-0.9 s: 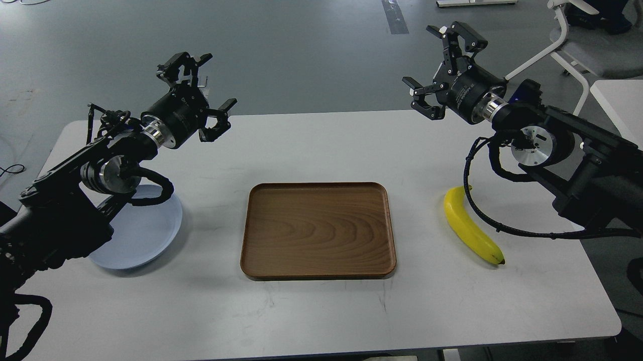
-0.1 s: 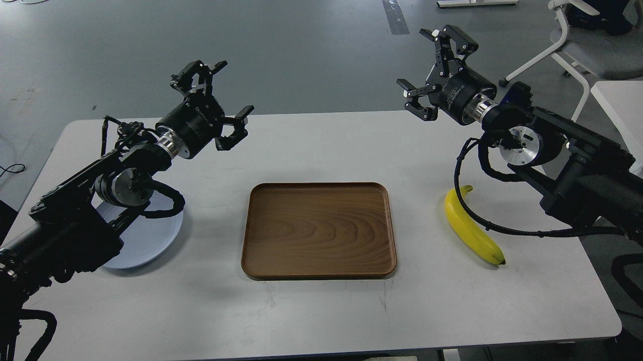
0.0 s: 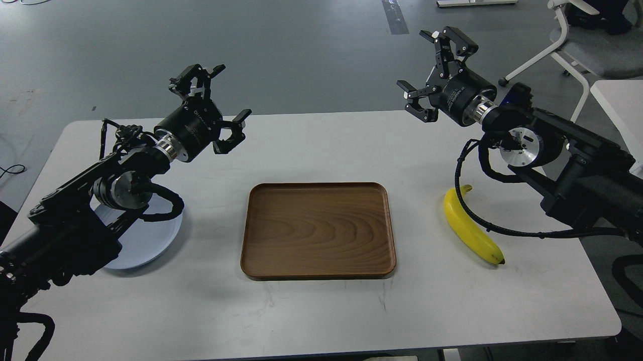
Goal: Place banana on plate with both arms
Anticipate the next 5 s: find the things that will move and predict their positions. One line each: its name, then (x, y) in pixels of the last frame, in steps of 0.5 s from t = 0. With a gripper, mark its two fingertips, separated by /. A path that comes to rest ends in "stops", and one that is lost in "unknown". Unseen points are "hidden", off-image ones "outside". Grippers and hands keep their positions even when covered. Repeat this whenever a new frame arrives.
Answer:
light blue plate: (134, 227) (134, 227) (134, 227) (134, 227) (134, 227) (134, 227) (134, 227) (130, 225) (126, 224) (132, 215) (205, 162)
robot's left gripper: (220, 67)/(245, 106) (219, 82)/(244, 120) (214, 82)/(239, 119) (204, 67)/(223, 106) (143, 121)/(118, 136) (124, 202)/(90, 202) (106, 214)/(72, 215) (102, 222)/(74, 223) (87, 225)/(87, 225) (93, 209)/(93, 209) (171, 149)/(171, 149)
robot's right gripper: (426, 35)/(403, 80) (427, 34)/(403, 79) (415, 31)/(395, 76) (413, 40)/(393, 85) (416, 52)/(398, 95) (417, 56)/(399, 99) (422, 59)/(404, 102) (422, 60)/(405, 103) (423, 62)/(406, 105) (426, 63)/(409, 105) (463, 59)/(444, 102)

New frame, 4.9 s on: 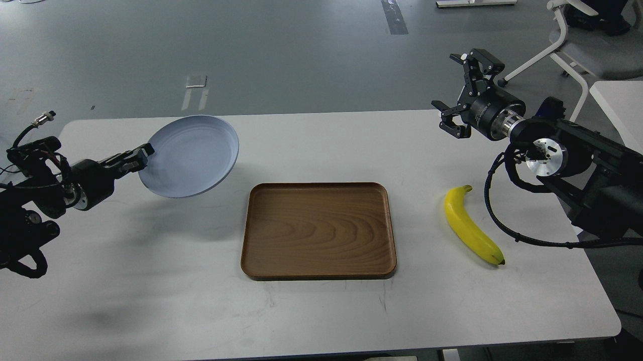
light blue plate: (189, 156) (283, 188) (318, 218) (321, 227) stops
yellow banana: (469, 228) (469, 228) (469, 228) (469, 228) (469, 228) (469, 228) (465, 226) (420, 200) (341, 197) (311, 215) (317, 225)
robot's left gripper: (149, 150)/(149, 150) (258, 155)/(258, 155) (297, 190)/(297, 190) (307, 200)/(281, 184) (283, 58)/(265, 82) (225, 27)/(235, 70) (212, 39)/(222, 81) (209, 43)/(219, 85) (199, 48)/(209, 88) (190, 55)/(199, 95) (197, 55)/(206, 96)
robot's right gripper: (456, 59)/(436, 101) (488, 67)/(467, 109) (491, 69)/(470, 112) (490, 70)/(470, 112) (458, 93)/(465, 128) (465, 199)/(494, 187) (460, 229)/(460, 229) (420, 187)/(420, 187) (324, 198)/(324, 198) (312, 233)/(321, 213) (311, 216)/(331, 186)

